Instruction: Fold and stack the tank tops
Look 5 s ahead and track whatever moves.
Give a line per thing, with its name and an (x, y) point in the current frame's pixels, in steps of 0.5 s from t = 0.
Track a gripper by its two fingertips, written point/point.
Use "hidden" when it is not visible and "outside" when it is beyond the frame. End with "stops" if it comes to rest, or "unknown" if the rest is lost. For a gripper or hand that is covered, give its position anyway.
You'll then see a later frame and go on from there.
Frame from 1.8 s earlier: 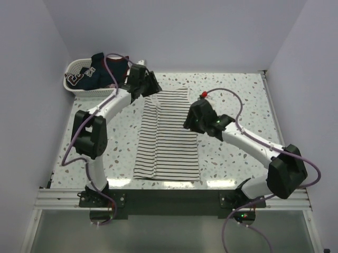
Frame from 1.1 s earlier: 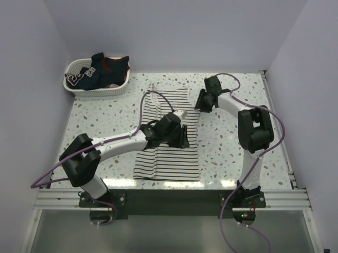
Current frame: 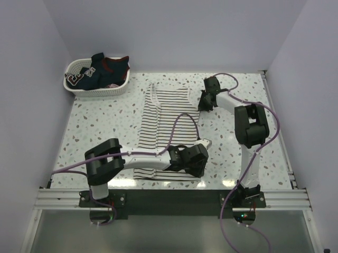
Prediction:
black-and-white striped tank top: (169, 136) (170, 136) (170, 136) (176, 137) (176, 137) (173, 137) (171, 137) stops
robot's left gripper: (198, 172)/(203, 174) (197, 176)/(201, 178) (200, 176)/(200, 176) (204, 178)/(204, 178) (192, 178)/(192, 178) (178, 174)/(178, 174) (166, 176)/(166, 176) (162, 176)/(166, 177) (165, 170)/(169, 171) (168, 173)/(169, 173) (170, 172)/(170, 172)
robot's right gripper: (200, 110)/(200, 110) (200, 110)/(200, 110) (200, 110)/(200, 110) (211, 114)/(211, 114) (210, 111)/(211, 111) (189, 105)/(189, 105) (180, 105)/(180, 105) stops

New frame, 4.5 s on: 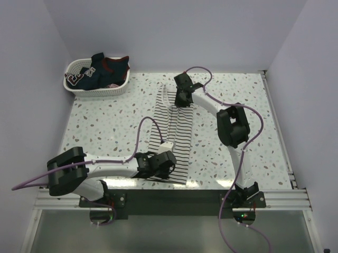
black-and-white striped tank top: (171, 137) (171, 137) (171, 137) (170, 137) (170, 137) (170, 137) (170, 137) (171, 131) (172, 121) (172, 118) (172, 118)
robot's left gripper: (168, 173)/(169, 173) (170, 172)/(170, 172) (170, 173)/(170, 173) (170, 173)/(170, 173) (169, 173)/(170, 174) (166, 153)/(173, 153) (155, 115)/(159, 114) (165, 106)/(168, 106) (166, 92)/(171, 90) (154, 93)/(162, 90) (139, 148)/(146, 147)
robot's right gripper: (178, 106)/(178, 106) (179, 106)/(179, 106) (178, 106)/(179, 106) (175, 105)/(175, 105) (173, 107)/(174, 108) (168, 99)/(177, 101) (181, 109)/(183, 109) (180, 104)/(181, 104) (180, 90)/(184, 91) (183, 85)/(191, 87) (184, 152)/(192, 153)

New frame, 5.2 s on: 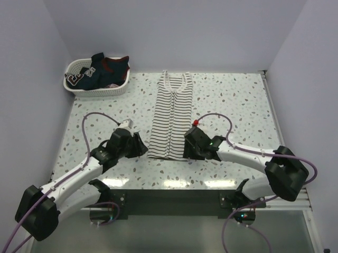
black-and-white striped tank top: (172, 118) (172, 118) (172, 118) (171, 122) (167, 136) (167, 134) (166, 125) (165, 120) (165, 115) stops
robot's left gripper: (140, 150)/(147, 149) (143, 153)/(149, 152) (146, 153)/(151, 152) (154, 158)/(154, 158) (152, 180)/(152, 180) (155, 162)/(155, 162) (152, 137)/(152, 137) (148, 120)/(148, 120) (149, 112)/(149, 112) (144, 108)/(153, 104) (143, 101)/(150, 98)
robot's right gripper: (184, 155)/(193, 156) (186, 157)/(191, 158) (185, 158)/(188, 159) (186, 160)/(186, 160) (190, 176)/(190, 176) (184, 162)/(184, 162) (183, 136)/(183, 136) (179, 116)/(179, 116) (178, 111)/(178, 111) (178, 107)/(185, 109) (173, 115)/(180, 116)

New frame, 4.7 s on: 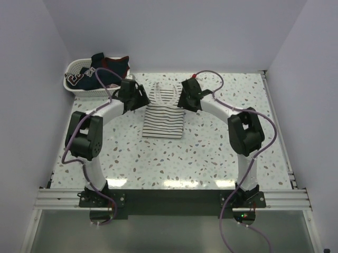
black-and-white striped tank top: (164, 113) (164, 113) (164, 113) (161, 124) (163, 136) (166, 139) (166, 139) (167, 139) (169, 140) (172, 141) (172, 141)
robot's left gripper: (141, 106)/(150, 102) (149, 100)/(152, 99) (153, 105)/(155, 104) (150, 113)/(151, 112) (146, 124)/(149, 122) (136, 141)/(145, 137) (134, 154)/(142, 151) (142, 156)/(149, 154) (146, 165)/(153, 163) (152, 170)/(158, 167) (154, 170)/(156, 169)
robot's right gripper: (180, 106)/(188, 109) (168, 117)/(174, 117) (169, 110)/(174, 111) (167, 119)/(172, 120) (170, 138)/(177, 138) (178, 147)/(185, 147) (174, 168)/(180, 168) (184, 169)/(189, 170) (193, 167)/(198, 168) (193, 167)/(198, 168) (191, 166)/(195, 167)

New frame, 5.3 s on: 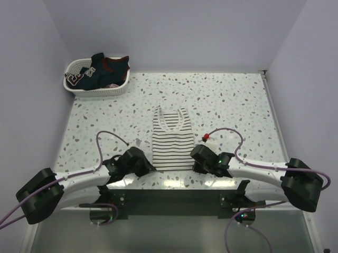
black-and-white striped tank top: (173, 141) (171, 151) (172, 146) (174, 136) (176, 127) (176, 127) (176, 128) (177, 130) (178, 132) (188, 134) (214, 145)
robot's left gripper: (155, 170)/(155, 170) (156, 178)/(156, 178) (155, 146)/(155, 146) (155, 118)/(155, 118) (156, 104)/(162, 100) (168, 122)/(168, 122) (164, 135)/(164, 135) (166, 138)/(166, 138) (163, 138)/(165, 137) (153, 131)/(156, 130) (154, 131)/(157, 129)
robot's right gripper: (194, 168)/(194, 168) (189, 175)/(189, 175) (189, 145)/(189, 145) (193, 119)/(193, 119) (193, 108)/(202, 111) (176, 131)/(182, 132) (179, 136)/(185, 138) (184, 136)/(191, 138) (172, 128)/(181, 129) (173, 134)/(182, 134) (211, 147)/(223, 154)

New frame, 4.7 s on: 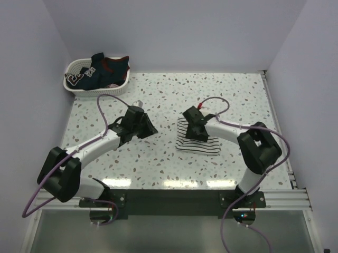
black-and-white striped tank top: (198, 137) (228, 152) (228, 152) (230, 152) (241, 153) (253, 149) (257, 150) stops
robot's left gripper: (153, 133)/(157, 131) (154, 131)/(157, 130) (157, 135)/(160, 134) (158, 139)/(160, 138) (157, 138)/(160, 138) (157, 138)/(160, 137) (158, 138)/(160, 137) (153, 125)/(157, 123) (111, 78)/(118, 72) (96, 80)/(104, 75) (91, 86)/(100, 81)
robot's right gripper: (191, 137)/(201, 139) (226, 149)/(238, 161) (227, 143)/(238, 155) (213, 144)/(220, 158) (231, 147)/(235, 161) (241, 145)/(251, 158) (249, 146)/(258, 160) (238, 127)/(251, 142) (177, 125)/(196, 126) (169, 130)/(187, 129) (168, 133)/(186, 132)

